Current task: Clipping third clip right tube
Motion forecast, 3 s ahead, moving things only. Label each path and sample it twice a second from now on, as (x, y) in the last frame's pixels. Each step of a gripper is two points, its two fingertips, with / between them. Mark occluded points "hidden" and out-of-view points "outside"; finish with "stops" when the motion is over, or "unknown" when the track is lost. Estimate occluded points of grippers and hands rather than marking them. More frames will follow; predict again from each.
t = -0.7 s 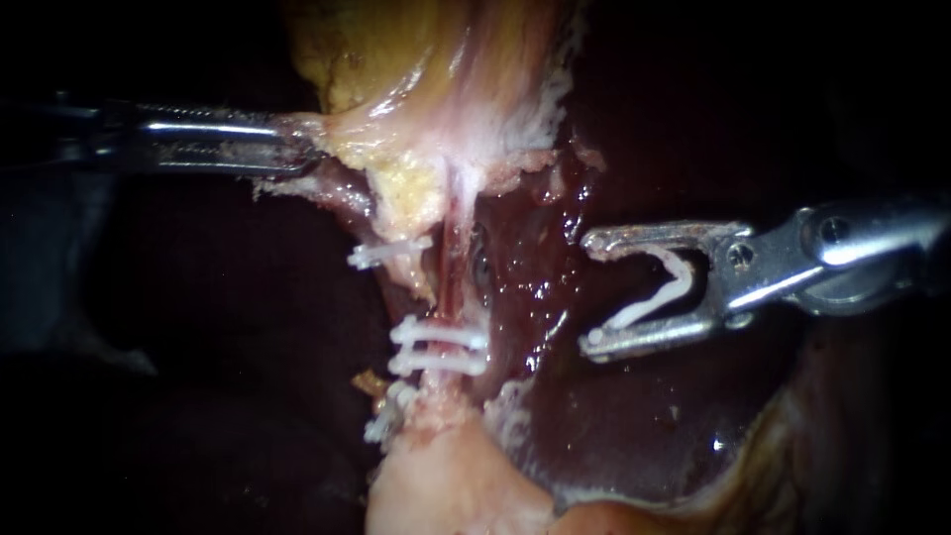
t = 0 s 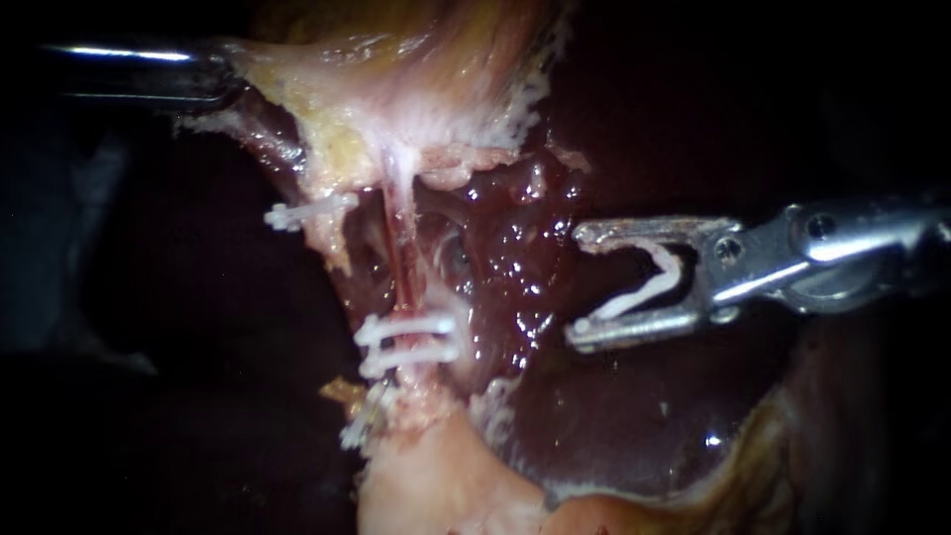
white surgical clip: (636, 278) (539, 279) (438, 271) (389, 261) (385, 252) (381, 242) (377, 235)
right gripper: (575, 233)/(568, 337) (497, 244)/(474, 328) (406, 238)/(370, 314) (340, 235)/(316, 301) (329, 233)/(313, 284) (318, 232)/(310, 268) (309, 230)/(308, 254)

